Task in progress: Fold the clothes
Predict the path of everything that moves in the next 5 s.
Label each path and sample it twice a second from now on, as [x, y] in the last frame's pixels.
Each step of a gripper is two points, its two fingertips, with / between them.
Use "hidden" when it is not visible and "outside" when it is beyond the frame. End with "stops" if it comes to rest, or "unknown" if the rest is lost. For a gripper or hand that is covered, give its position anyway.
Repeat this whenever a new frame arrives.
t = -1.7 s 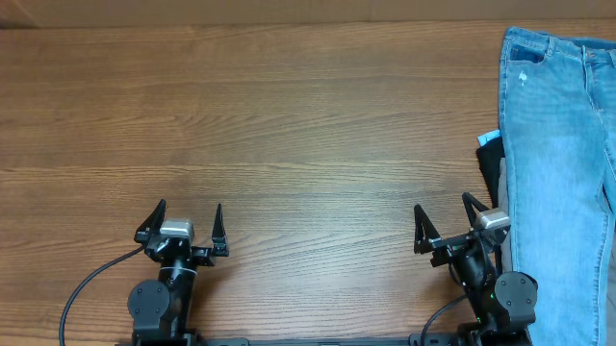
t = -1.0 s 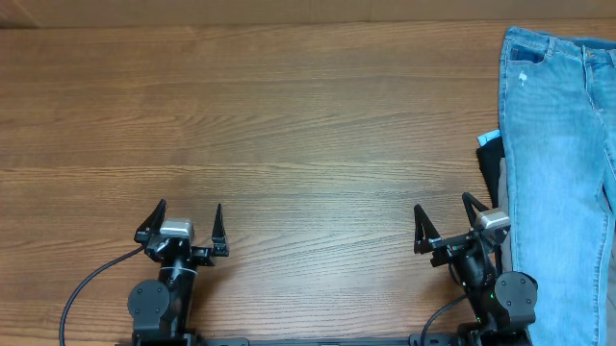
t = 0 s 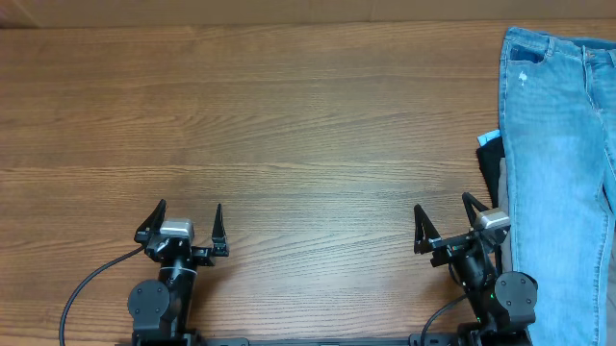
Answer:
blue jeans: [572, 192] [572, 192] [572, 192] [572, 192] [572, 192] [572, 192] [572, 192] [572, 192] [572, 192] [573, 190] [545, 198]
robot's left gripper: [165, 201]/[218, 205] [174, 197]/[227, 206] [166, 183]/[225, 200] [156, 131]/[214, 139] [174, 136]/[225, 136] [176, 134]/[227, 134] [176, 130]/[226, 131] [177, 130]/[227, 130] [180, 131]/[229, 130] stops
robot's right gripper: [417, 207]/[463, 195] [413, 209]/[458, 193] [426, 207]/[477, 180] [423, 139]/[473, 133] [397, 124]/[442, 125] [492, 56]/[532, 79] [488, 87]/[516, 107] [496, 114]/[516, 125] [509, 124]/[519, 128] [516, 111]/[516, 111] [528, 51]/[528, 51]

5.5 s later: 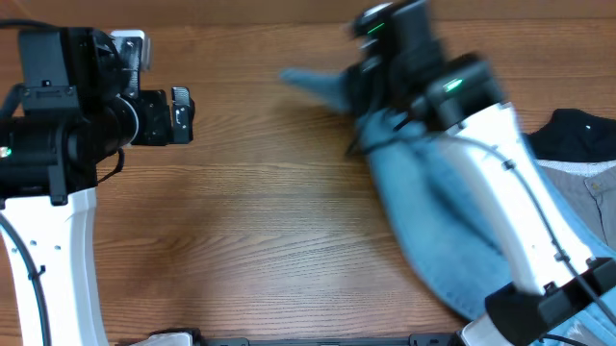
blue jeans: [472, 221] [402, 197] [402, 197] [398, 197] [347, 198] [231, 198] [214, 197] [214, 197] [218, 193] [224, 187] [229, 183]
robot's left gripper: [129, 106]/[192, 107] [138, 104]/[199, 107] [225, 117]/[266, 128] [245, 142]/[263, 148] [179, 149]/[180, 149] [27, 186]/[44, 170] [21, 138]/[56, 109] [68, 98]/[112, 80] [79, 95]/[124, 80] [76, 92]/[123, 77] [59, 103]/[112, 88]
robot's right gripper: [342, 90]/[356, 85] [381, 78]/[429, 71] [399, 84]/[449, 81] [400, 90]/[448, 87] [402, 90]/[446, 88] [400, 93]/[445, 92] [429, 124]/[465, 135] [429, 177]/[463, 190] [448, 181]/[449, 181] [454, 75]/[477, 86] [460, 100]/[499, 118]

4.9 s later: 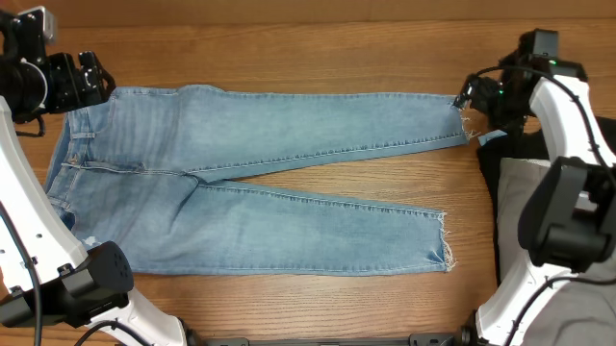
blue jeans: [229, 183] [229, 183] [229, 183] [229, 183] [234, 180] [246, 175] [247, 175] [249, 174] [253, 173] [258, 178] [262, 186]
robot's left gripper: [61, 99]/[113, 84] [23, 115]/[89, 96] [0, 128]/[72, 104] [0, 129]/[71, 104] [0, 128]/[71, 103] [25, 149]/[87, 121] [14, 253]/[46, 205] [62, 273]/[71, 243] [74, 259]/[74, 258] [27, 242]/[28, 241] outside
robot's right gripper: [455, 104]/[493, 123] [486, 112]/[530, 136] [441, 202]/[469, 226] [426, 261]/[444, 283] [459, 241]/[459, 241] [491, 204]/[492, 204] [492, 202]/[492, 202] [493, 198]/[493, 198] [493, 197]/[493, 198] [515, 184]/[515, 184] [550, 177]/[550, 178]

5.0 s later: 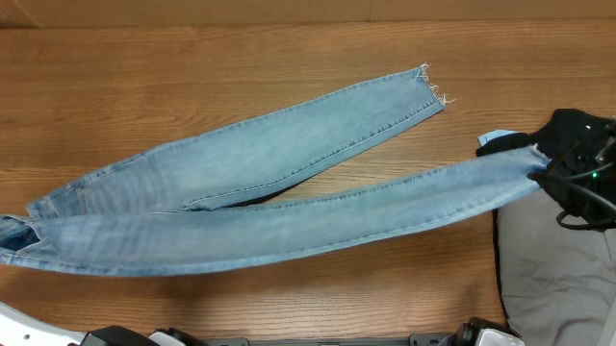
blue jeans: [264, 187] [244, 171] [229, 169] [225, 168] [223, 166] [223, 166] [236, 166] [275, 166] [285, 167] stops
robot's left gripper: outside outside [13, 193]/[15, 191] [17, 191]/[23, 186] [6, 201]/[32, 174] [41, 187]/[63, 165] [50, 184]/[71, 163] [73, 170]/[95, 154] [96, 187]/[126, 171] [106, 188]/[122, 181] [88, 203]/[124, 182]
robot's right gripper: [549, 180]/[549, 180] [511, 104]/[511, 104] [452, 79]/[452, 79] [437, 70]/[442, 78] [417, 59]/[438, 86] [432, 95]/[451, 109] [440, 118]/[440, 118] [512, 90]/[513, 90] [511, 99]/[511, 99] stops

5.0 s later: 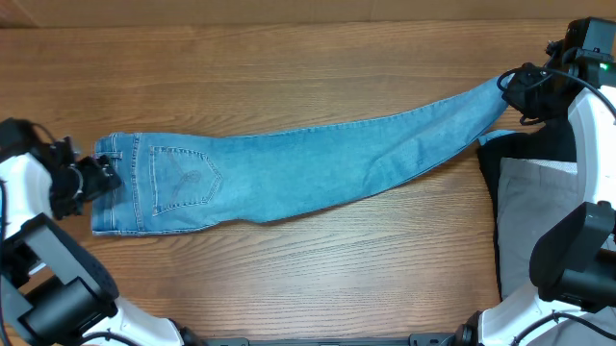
blue jeans: [285, 167] [283, 166] [280, 164] [295, 169] [306, 171] [305, 173] [298, 179] [295, 182] [279, 183] [244, 192] [221, 202]
robot's left gripper: [84, 203]/[121, 181] [111, 202]/[122, 192] [89, 204]/[90, 203] [78, 231]/[91, 217] [127, 203]/[143, 193] [130, 216]/[130, 216] [107, 244]/[107, 244] [89, 261]/[109, 238] [69, 221]/[85, 198] [13, 170]/[35, 143] [12, 162]/[34, 136]
robot's right gripper: [511, 99]/[511, 99] [511, 99]/[511, 99] [517, 94]/[517, 94] [530, 92]/[530, 92] [530, 92]/[530, 92] [530, 93]/[530, 93] [529, 92]/[529, 92] [514, 92]/[514, 92] [421, 87]/[421, 87] [249, 162]/[249, 161] [164, 174]/[164, 173]

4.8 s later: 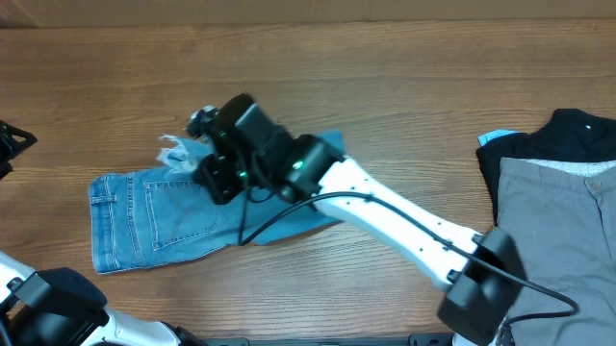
blue jeans: [223, 200] [218, 204] [216, 207] [216, 207] [216, 207] [217, 200] [283, 154] [283, 154] [284, 155] [286, 160] [286, 160]
robot's left gripper: [11, 164]/[33, 137] [14, 161]/[36, 134] [16, 160]/[38, 132] [80, 142]/[103, 127] [147, 196]/[164, 186] [159, 205]/[172, 197] [196, 161]/[214, 154] [200, 159]/[219, 152] [188, 172]/[212, 165] [161, 176]/[197, 163] [175, 177]/[205, 167]
robot's right gripper: [192, 178]/[192, 178] [129, 178]/[129, 177] [130, 219]/[163, 192] [318, 138]/[339, 140] [323, 190]/[343, 189] [322, 189]/[322, 189] [383, 146]/[392, 151] [373, 131]/[374, 131] [352, 176]/[352, 176] [356, 181]/[356, 181] [357, 182]/[357, 182]

